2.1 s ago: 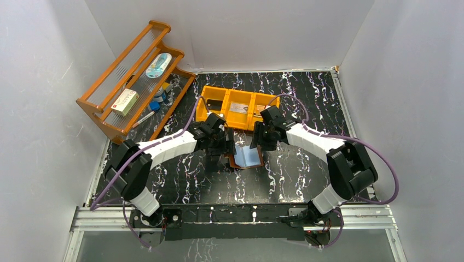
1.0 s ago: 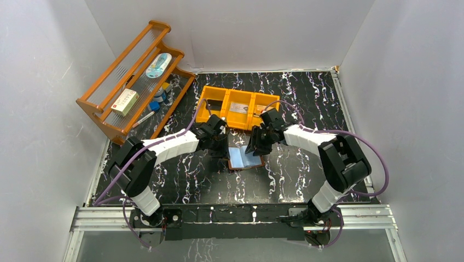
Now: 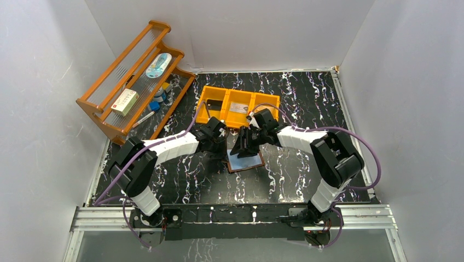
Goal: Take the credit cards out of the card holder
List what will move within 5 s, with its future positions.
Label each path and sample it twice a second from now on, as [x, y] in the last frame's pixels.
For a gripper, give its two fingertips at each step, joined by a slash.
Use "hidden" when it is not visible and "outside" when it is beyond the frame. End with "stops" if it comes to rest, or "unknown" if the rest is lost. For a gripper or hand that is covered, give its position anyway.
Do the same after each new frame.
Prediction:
robot's right gripper: [231, 153]/[238, 156] [240, 141]/[250, 143] [247, 151]/[256, 154] [248, 151]/[257, 153] [248, 152]/[257, 154] [246, 154]/[254, 155] [236, 151]/[244, 154] [229, 156]/[237, 158] [236, 158]/[239, 159] [246, 145]/[254, 148] [250, 153]/[259, 156]

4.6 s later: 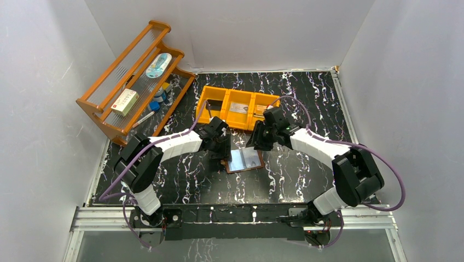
grey card with black stripe: [252, 158] [251, 158] [250, 158] [250, 158] [249, 158] [243, 159] [237, 161] [238, 161] [239, 161] [240, 161] [243, 159]
robot's right gripper: [246, 145]/[254, 148] [250, 153]/[259, 156] [247, 154]/[255, 157] [245, 154]/[251, 156] [244, 153]/[248, 155] [236, 153]/[242, 155] [239, 154]/[246, 156] [243, 151]/[249, 154] [241, 156]/[246, 159] [243, 160]/[244, 160] [246, 160]/[246, 160]

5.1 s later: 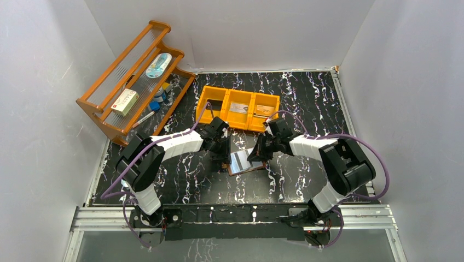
grey card with black stripe: [244, 159] [247, 159] [247, 159] [247, 159] [247, 159] [250, 158] [250, 158] [251, 153] [254, 144] [248, 126] [242, 113]
robot's left gripper: [226, 162]/[231, 162] [225, 162]/[232, 161] [237, 155]/[243, 155] [237, 164]/[240, 164] [237, 164]/[238, 164] [236, 164]/[238, 164] [236, 164]/[238, 164] [236, 164]/[238, 164] [229, 159]/[234, 159] [206, 147]/[222, 145] [187, 152]/[206, 144]
robot's right gripper: [248, 159]/[248, 159] [252, 158]/[252, 158] [252, 159]/[252, 159] [250, 158]/[251, 158] [246, 157]/[248, 158] [252, 156]/[252, 156] [248, 157]/[251, 159] [251, 157]/[251, 157] [256, 142]/[256, 142] [252, 124]/[252, 124] [239, 107]/[239, 107]

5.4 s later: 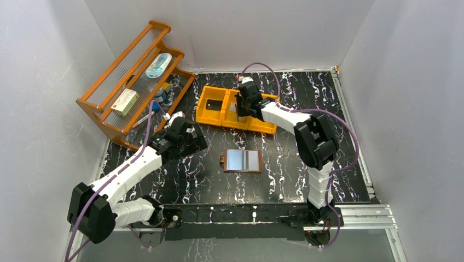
grey card with black stripe: [238, 109] [241, 112] [247, 115] hidden hidden hidden hidden hidden [245, 115] stops
yellow three-compartment bin: [238, 109] [239, 114] [244, 117] stops
robot's left gripper: [187, 152]/[206, 144] [187, 152]/[206, 145] [189, 152]/[208, 145] [190, 152]/[208, 145] [190, 152]/[208, 145] [189, 152]/[208, 145] [189, 152]/[207, 145] [189, 152]/[207, 145] [191, 153]/[210, 146] [210, 154]/[225, 150] [239, 151]/[249, 151]
robot's right gripper: [239, 111]/[239, 111] [244, 119]/[244, 119] [253, 120]/[253, 120] [249, 116]/[249, 116] [247, 111]/[247, 111] [245, 112]/[245, 111] [243, 115]/[244, 111] [243, 114]/[246, 109] [244, 115]/[251, 113] [251, 150]/[257, 151] [252, 161]/[256, 162]

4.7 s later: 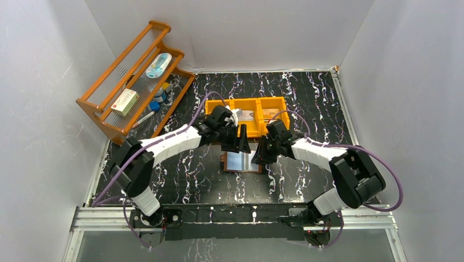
robot's left gripper: [239, 151]/[249, 151] [240, 160]/[249, 160] [240, 162]/[243, 162] [244, 162]/[244, 162] [243, 162]/[243, 162] [242, 162]/[247, 161] [244, 162]/[246, 162] stops

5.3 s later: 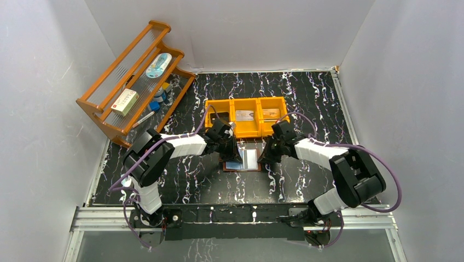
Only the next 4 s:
robot's right gripper: [259, 161]/[259, 161] [254, 156]/[257, 157] stops

